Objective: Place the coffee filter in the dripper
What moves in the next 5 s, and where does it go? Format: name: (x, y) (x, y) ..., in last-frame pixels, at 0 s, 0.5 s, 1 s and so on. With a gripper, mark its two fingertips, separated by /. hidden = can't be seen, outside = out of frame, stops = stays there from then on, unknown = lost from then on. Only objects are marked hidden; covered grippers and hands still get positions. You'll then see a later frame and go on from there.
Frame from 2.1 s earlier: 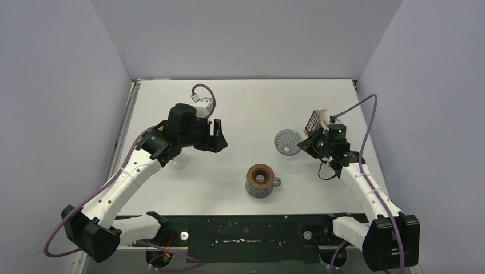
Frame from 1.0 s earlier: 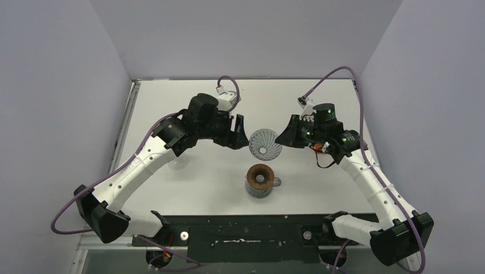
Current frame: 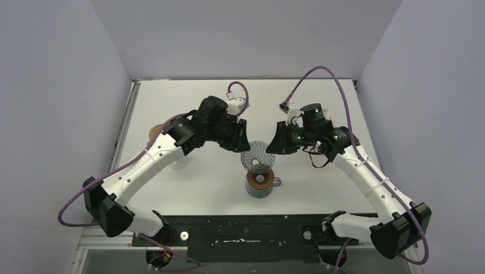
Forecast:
ribbed glass dripper: (258, 157) (257, 158) (258, 159) (262, 166) (262, 171) (261, 173) stops
robot's left gripper: (244, 146)/(250, 148) (247, 150)/(249, 152) (248, 153)/(250, 153) (252, 160)/(254, 160) (253, 165)/(254, 166) (252, 167)/(254, 167) (251, 168)/(252, 168) (251, 168)/(252, 168) (251, 168)/(252, 168) (250, 168)/(252, 168) (250, 172)/(253, 173)
robot's right gripper: (267, 151)/(268, 150) (266, 151)/(268, 150) (268, 153)/(269, 152) (271, 161)/(273, 160) (272, 166)/(273, 165) (270, 168)/(272, 167) (268, 168)/(270, 167) stops

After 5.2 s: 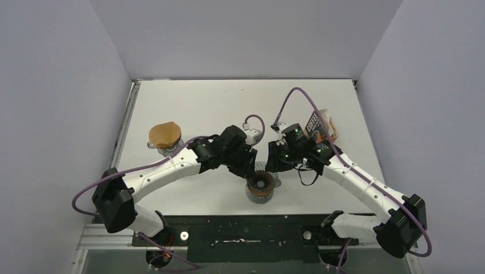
white paper coffee filter: (325, 123) (325, 123) hidden hidden hidden (325, 123) (325, 123) (326, 123) (328, 119) (327, 111) (308, 102)
robot's left gripper: (250, 173)/(254, 176) (245, 168)/(255, 173) (231, 150)/(243, 155) (223, 142)/(237, 148) (222, 145)/(235, 151) (221, 146)/(235, 153) (221, 146)/(234, 153) (221, 146)/(234, 153) (220, 146)/(234, 153) (219, 146)/(233, 152) (221, 140)/(235, 146)
robot's right gripper: (266, 169)/(271, 168) (265, 161)/(273, 160) (282, 133)/(292, 132) (319, 125)/(329, 126) (332, 132)/(341, 134) (331, 131)/(337, 133) (331, 130)/(334, 131) (331, 130)/(333, 131) (334, 121)/(336, 121) (334, 112)/(336, 113) (324, 100)/(326, 100)

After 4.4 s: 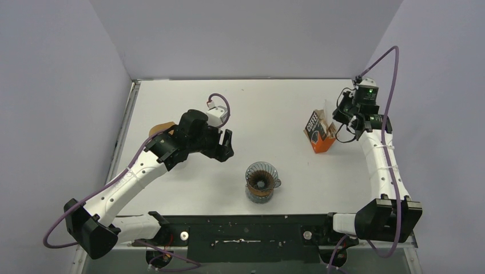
white paper coffee filter: (329, 112) (311, 103) (292, 93) (273, 89) (252, 100) (239, 110) (233, 117) (235, 122) (237, 127) (239, 133) (241, 142)
robot's left gripper: (220, 146)/(233, 153) (220, 141)/(234, 147) (226, 132)/(240, 137) (235, 128)/(246, 132) (242, 124)/(244, 129) (240, 125)/(233, 136) (237, 130)/(231, 138) (236, 134)/(235, 135) (239, 135)/(239, 136) (243, 148)/(243, 148) (242, 157)/(242, 157)
robot's right gripper: (335, 113)/(336, 114) (328, 100)/(329, 101) (296, 96)/(298, 95) (281, 92)/(282, 92) (265, 102)/(265, 100) (255, 121)/(255, 119) (259, 124)/(258, 122) (259, 123)/(259, 121) (258, 126)/(259, 118) (260, 125)/(263, 110) (250, 123)/(253, 114)

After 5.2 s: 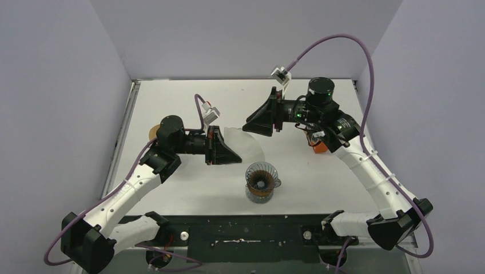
robot's right gripper: (243, 128)/(246, 120) (234, 137)/(237, 130) (237, 139)/(240, 130) (238, 140)/(241, 131) (236, 143)/(239, 134) (236, 147)/(240, 139) (239, 148)/(243, 138) (238, 145)/(242, 134) stops

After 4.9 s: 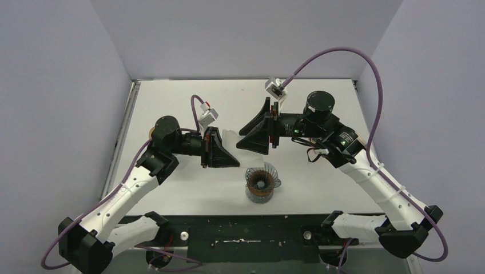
robot's right gripper: (236, 144)/(239, 132) (235, 141)/(239, 129) (235, 141)/(239, 129) (233, 141)/(238, 130) (233, 141)/(238, 130) (236, 144)/(239, 131) (233, 149)/(236, 137) (233, 151)/(236, 140) (238, 155)/(239, 151) stops

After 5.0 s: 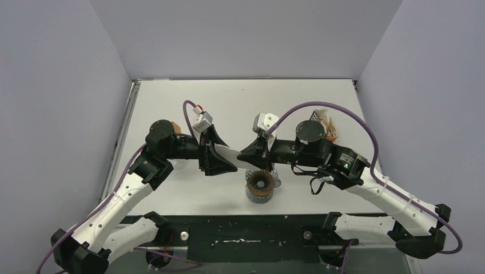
white paper coffee filter: (236, 157) (237, 162) (242, 149) (245, 146) (248, 143) (250, 143) (245, 149) (238, 152) (236, 152) (232, 140) (226, 127)
robot's left gripper: (238, 156)/(238, 167) (230, 159)/(233, 171) (221, 158)/(226, 170) (227, 141)/(231, 145) (229, 138)/(231, 138) (229, 136)/(230, 131) (234, 135)/(233, 129) (235, 140)/(234, 136) (234, 142)/(234, 141) (229, 131)/(228, 130) (219, 117)/(219, 117)
robot's right gripper: (237, 156)/(238, 154) (241, 161)/(241, 158) (246, 149)/(247, 146) (246, 150)/(246, 148) (246, 147)/(246, 145) (254, 146)/(254, 145) (248, 155)/(248, 153) (241, 158)/(241, 156) (238, 158)/(237, 157) (251, 161)/(253, 147) (238, 165)/(246, 145)

